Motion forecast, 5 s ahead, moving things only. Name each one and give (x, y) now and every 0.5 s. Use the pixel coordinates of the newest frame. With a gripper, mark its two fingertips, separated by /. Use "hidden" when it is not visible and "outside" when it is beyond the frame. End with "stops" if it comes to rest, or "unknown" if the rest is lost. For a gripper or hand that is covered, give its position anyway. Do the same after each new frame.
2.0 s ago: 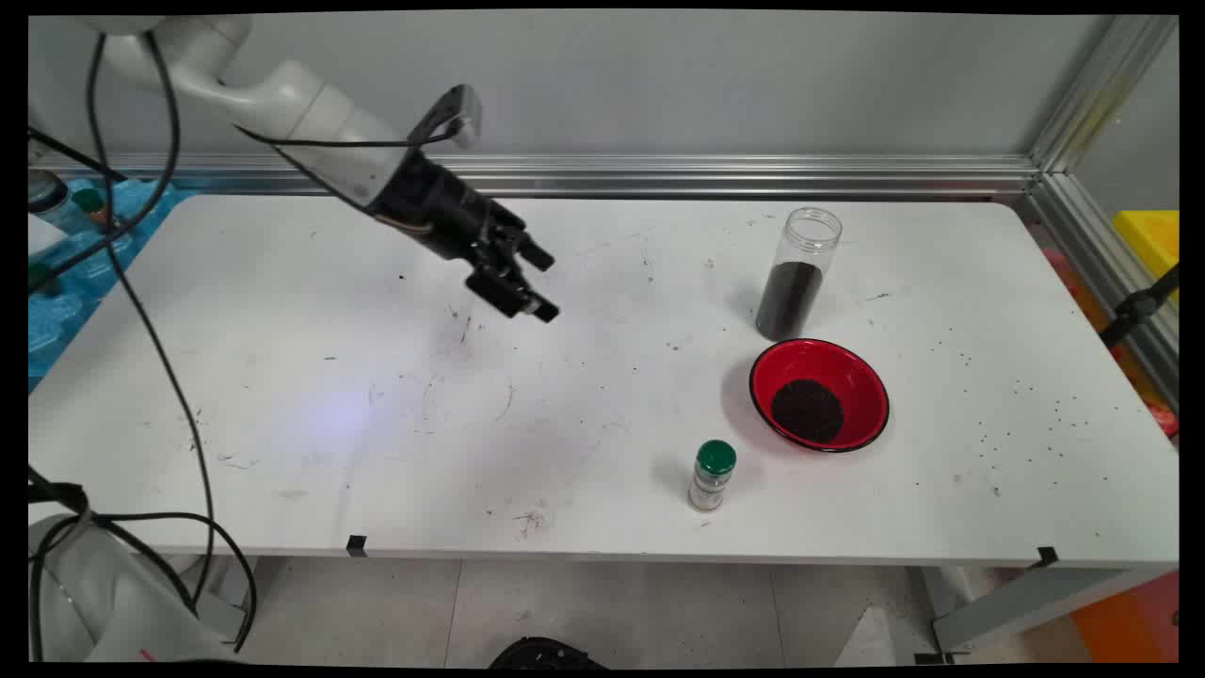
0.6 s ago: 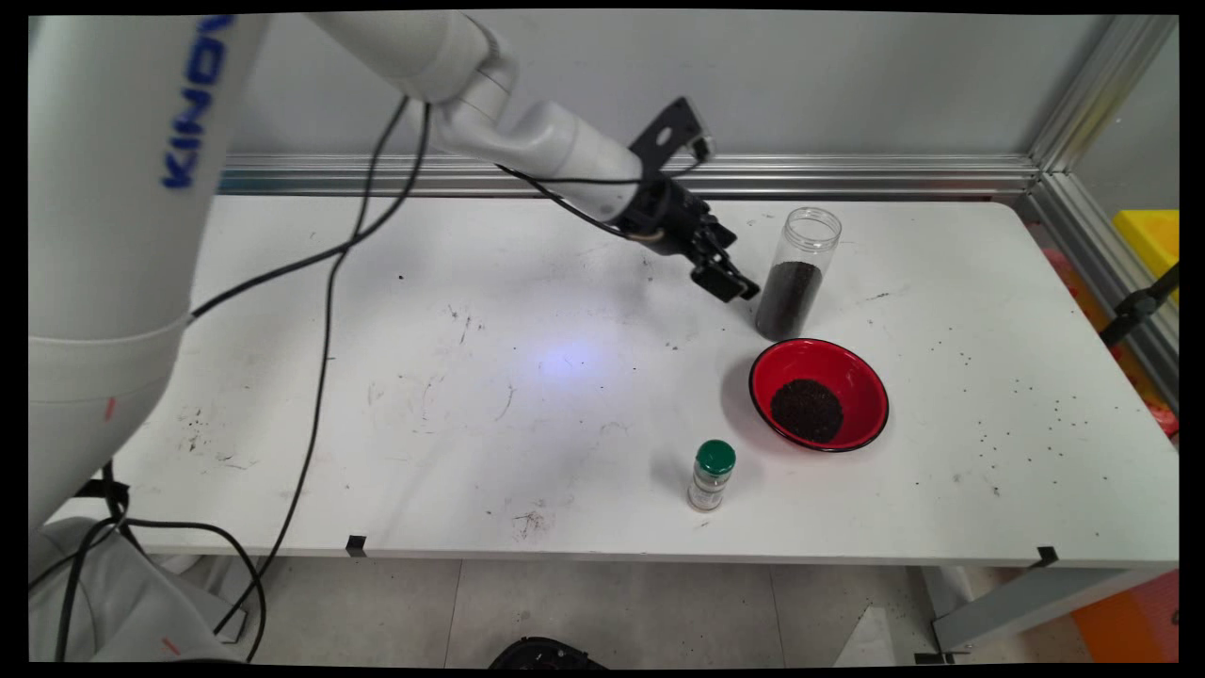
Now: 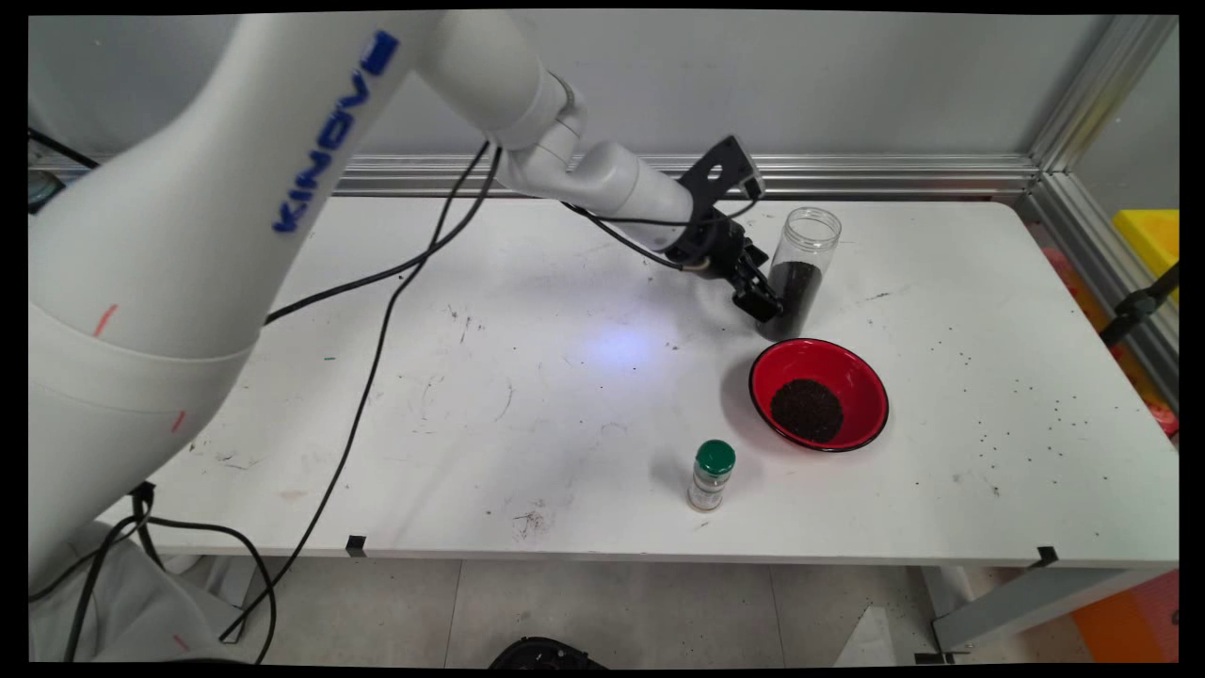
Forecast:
clear jar of dark granules: (796, 275) (796, 272) (798, 270) (806, 269) (811, 269) (810, 259) (822, 228) (834, 201) (851, 202) (862, 235) (845, 258)
black two-finger gripper: (776, 315)/(764, 266) (788, 322)/(777, 273) (798, 325)/(787, 276) (808, 326)/(794, 278) (813, 323)/(800, 279) (814, 313)/(801, 273) (825, 285)/(813, 242) (830, 262)/(821, 211) (838, 263)/(835, 200) (841, 280)/(847, 203) (819, 279)/(840, 216)

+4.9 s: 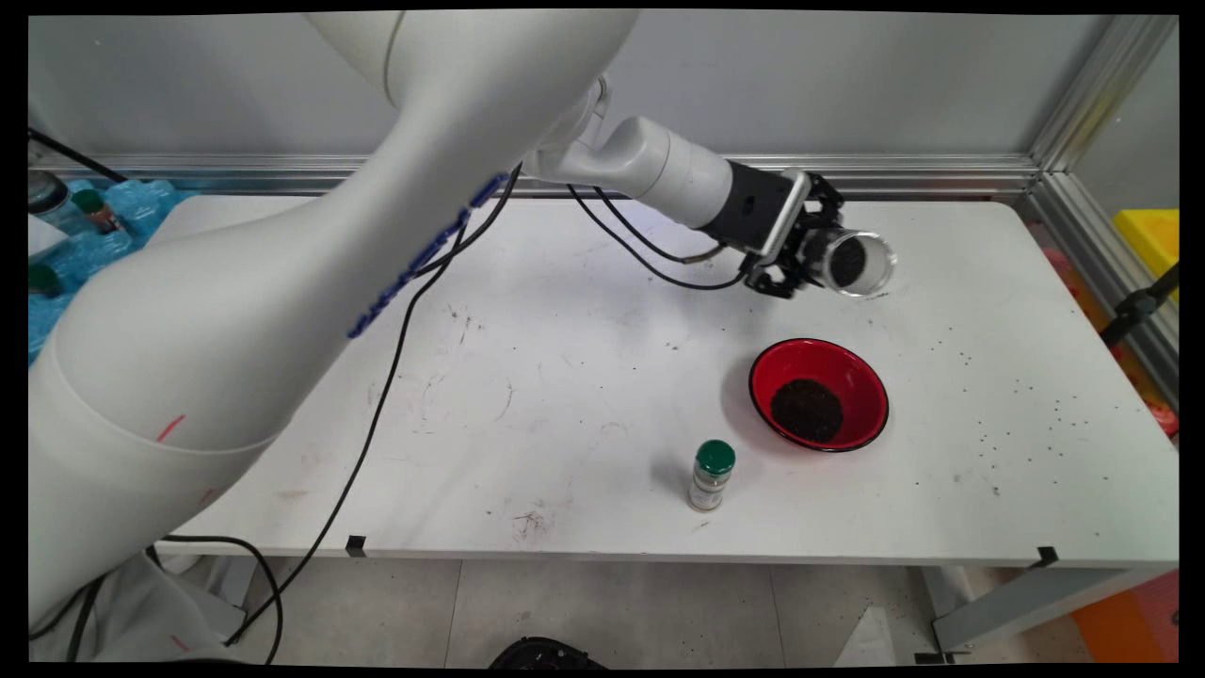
clear jar of dark granules: (847, 260) (838, 255) (853, 264) (864, 272) (863, 279) (856, 287) (847, 294) (846, 294) (851, 290) (861, 279) (867, 275)
black two-finger gripper: (823, 284)/(840, 217) (807, 265)/(841, 213) (817, 262)/(864, 222) (831, 260)/(883, 225) (833, 259)/(889, 232) (830, 259)/(888, 240) (826, 258)/(886, 248) (829, 251)/(890, 248) (836, 243)/(898, 245) (846, 233)/(908, 238) (852, 230)/(914, 235)

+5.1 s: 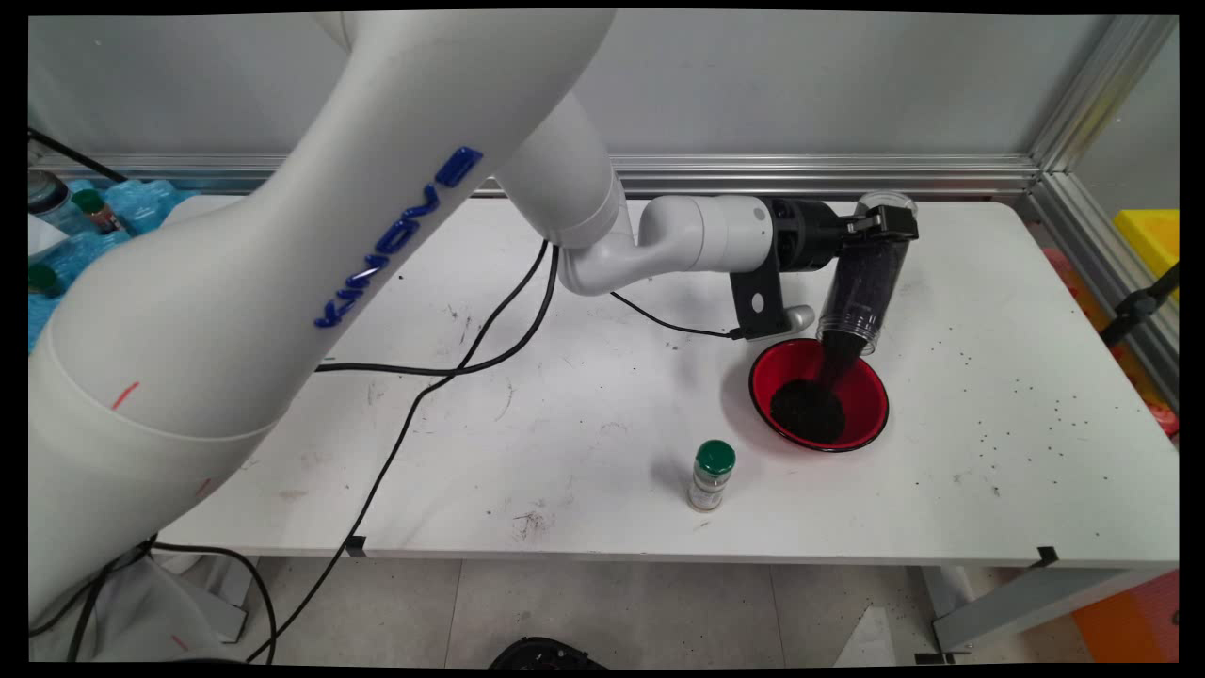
clear jar of dark granules: (868, 275) (864, 278) (856, 280) (848, 281) (843, 277) (842, 264) (842, 243) (843, 220) (843, 198) (845, 191) (845, 201)
black two-finger gripper: (853, 230)/(915, 235) (849, 235)/(911, 241) (836, 240)/(896, 236) (822, 246)/(884, 232) (813, 252)/(874, 230) (808, 259)/(859, 221) (814, 258)/(849, 211) (820, 256)/(839, 202) (827, 254)/(828, 192) (830, 252)/(825, 194) (833, 262)/(825, 207)

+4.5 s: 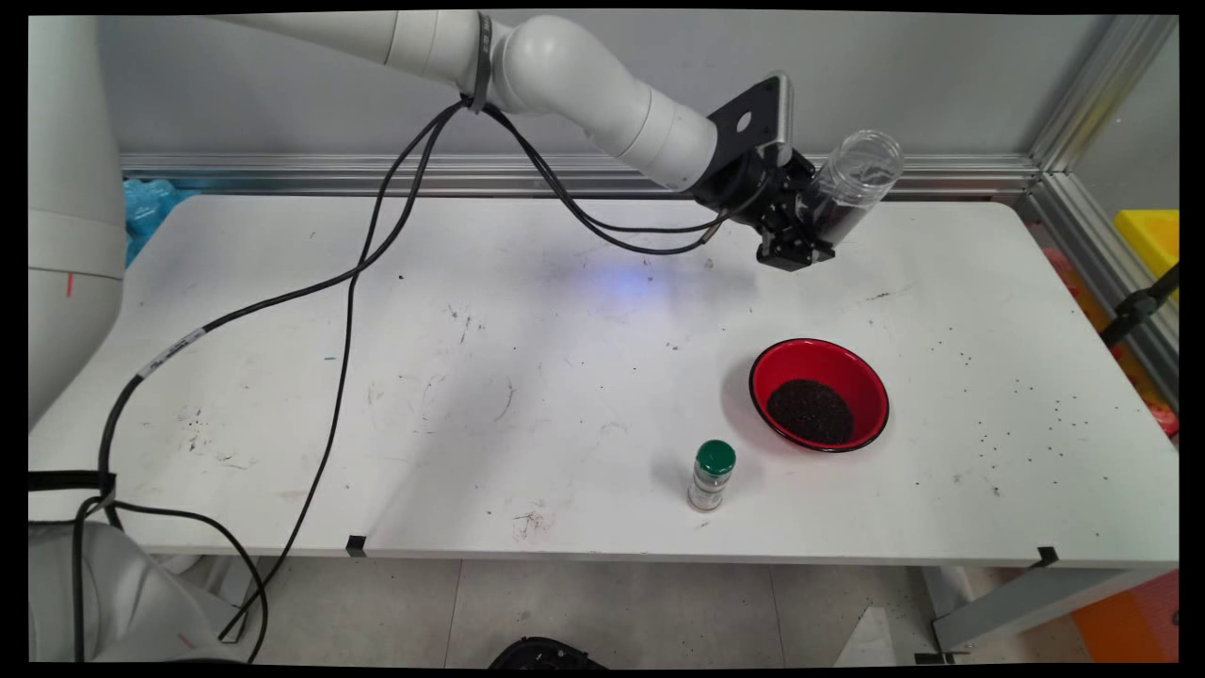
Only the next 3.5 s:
clear jar of dark granules: (845, 190) (845, 202) (845, 213) (843, 226) (832, 247) (827, 258) (821, 269) (817, 272)
black two-finger gripper: (830, 252)/(825, 194) (833, 262)/(825, 207) (836, 273)/(825, 221) (836, 285)/(823, 236) (828, 305)/(817, 256) (826, 313)/(813, 266) (823, 320)/(810, 275) (821, 326)/(807, 275)

